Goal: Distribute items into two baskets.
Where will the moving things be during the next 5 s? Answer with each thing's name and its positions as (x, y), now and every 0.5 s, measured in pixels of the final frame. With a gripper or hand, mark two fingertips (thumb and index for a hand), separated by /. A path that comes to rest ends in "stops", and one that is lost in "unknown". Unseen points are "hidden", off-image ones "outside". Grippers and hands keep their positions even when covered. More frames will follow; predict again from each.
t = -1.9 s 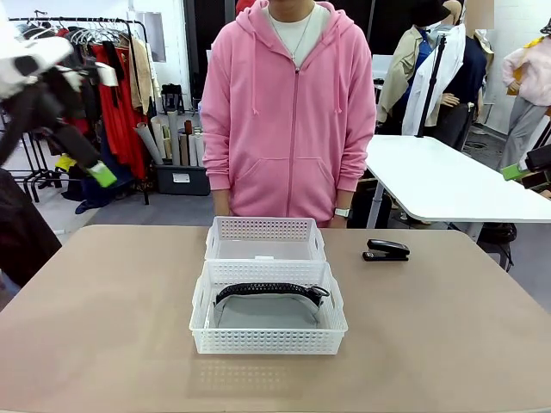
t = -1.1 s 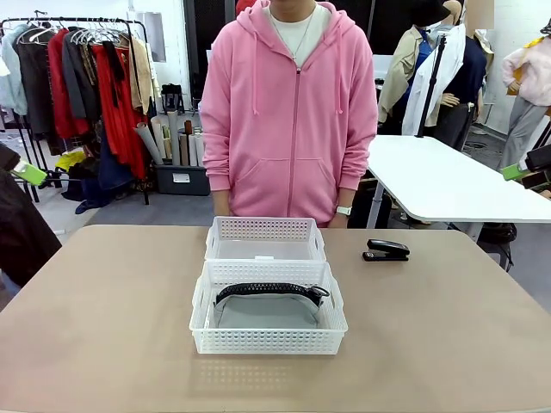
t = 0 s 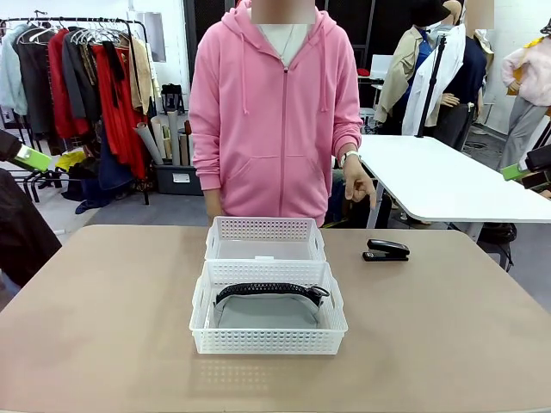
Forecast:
hand on the left: (223, 227)/(218, 241) (212, 226)/(208, 240) (207, 227)/(202, 241) (205, 228)/(200, 242) (206, 228)/(201, 242) (210, 228)/(205, 241) (213, 227)/(208, 241) (215, 227)/(211, 241) stops
hand on the right: (349, 198)/(374, 208) (347, 201)/(375, 215) (344, 204)/(372, 218) (343, 204)/(371, 218) (344, 205)/(372, 219) (345, 206)/(373, 221) stops
robot's right gripper: (522, 185)/(503, 175) (522, 185)/(503, 175) (522, 185)/(503, 175) (501, 191)/(481, 184) (460, 196)/(440, 198) (422, 210)/(410, 222) (400, 209)/(400, 228) (397, 220)/(404, 240) (393, 231)/(402, 250) stops

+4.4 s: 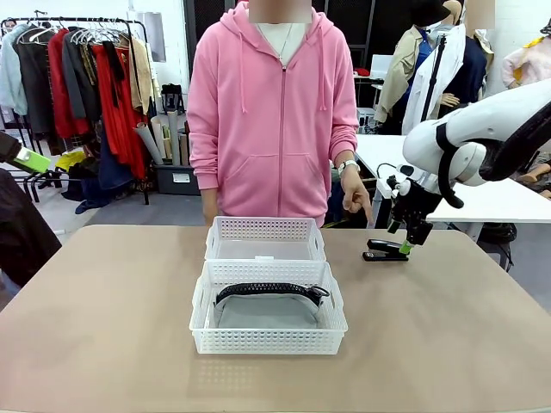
black stapler: (386, 250) (386, 250) (386, 250) (386, 250) (386, 250) (386, 251) (387, 252) (389, 248) (393, 242) (409, 219) (428, 205)
hand on the right: (347, 207)/(371, 224) (347, 207)/(372, 224) (346, 207)/(371, 224) (343, 210)/(366, 226) (333, 222)/(345, 236) (325, 230)/(330, 243) (325, 232)/(329, 245) stops
robot's right gripper: (391, 234)/(401, 252) (391, 234)/(402, 253) (390, 235)/(401, 254) (379, 238)/(392, 256) (378, 242)/(392, 259) (380, 247)/(393, 261) (384, 253)/(389, 259) (384, 254)/(389, 259) (389, 247)/(391, 251) (405, 223)/(405, 226) (430, 207)/(429, 211)

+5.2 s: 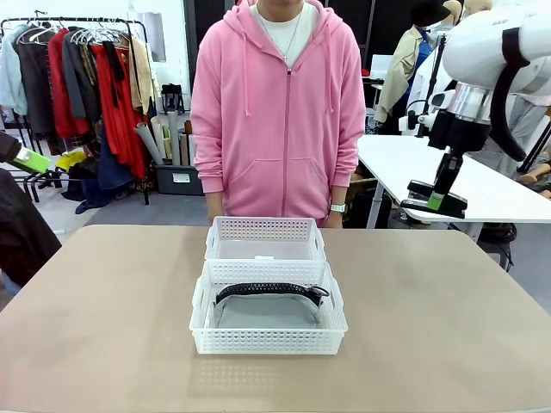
black stapler: (435, 200) (435, 202) (437, 202) (437, 202) (437, 202) (429, 202) (394, 200) (360, 199) (330, 204) (300, 210) (282, 220)
hand on the left: (223, 231)/(219, 244) (219, 230)/(214, 243) (230, 214)/(228, 227) (265, 186)/(265, 199) (268, 183)/(259, 204) (268, 184)/(261, 205) (267, 185)/(259, 207) (266, 186)/(258, 208) (269, 186)/(259, 207) stops
hand on the right: (323, 236)/(326, 249) (320, 237)/(324, 250) (315, 235)/(319, 248) (311, 234)/(316, 247) (310, 233)/(314, 246) (311, 232)/(315, 244) (312, 232)/(317, 245) (314, 233)/(318, 245) (316, 233)/(320, 246) stops
robot's right gripper: (433, 204)/(431, 208) (432, 206)/(431, 211) (434, 207)/(433, 211) (434, 207)/(433, 211) (434, 207)/(433, 211) (433, 207)/(432, 211) (399, 199)/(399, 203) (358, 203)/(359, 207) (320, 205)/(321, 210) (295, 211)/(296, 216) (278, 219)/(278, 225)

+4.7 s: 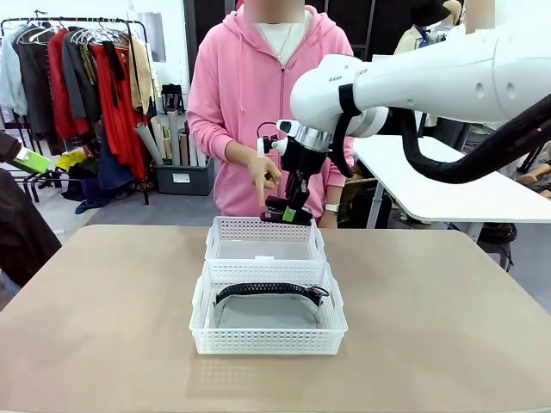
black stapler: (288, 212) (279, 225) (276, 234) (274, 241) (273, 247) (275, 250) (276, 253) stops
hand on the left: (273, 186)/(262, 206) (272, 187)/(262, 207) (272, 188)/(263, 208) (272, 189)/(264, 209) (266, 194)/(259, 214) (251, 206)/(245, 223) (236, 217)/(231, 233) (226, 225)/(222, 239) stops
robot's right gripper: (286, 214)/(287, 220) (276, 225)/(277, 231) (274, 237)/(274, 243) (272, 244)/(272, 249) (272, 248)/(272, 254) (272, 247)/(273, 255) (275, 232)/(275, 247) (280, 225)/(280, 241) (279, 227)/(280, 243) (279, 227)/(280, 243) (289, 219)/(288, 234)

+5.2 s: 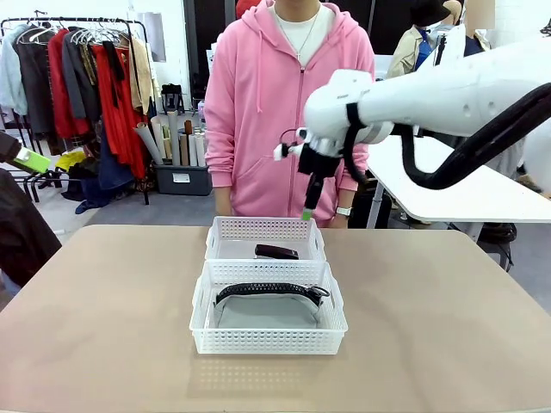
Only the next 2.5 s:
hand on the left: (230, 226)/(226, 240) (235, 228)/(230, 241) (239, 229)/(235, 242) (243, 227)/(239, 241) stops
hand on the right: (328, 237)/(331, 250) (333, 238)/(337, 251) (338, 239)/(342, 252) stops
robot's right gripper: (309, 206)/(304, 219) (360, 183)/(351, 188) (418, 181)/(411, 182) (452, 191)/(449, 189) (474, 205)/(467, 202) (477, 208)/(465, 198)

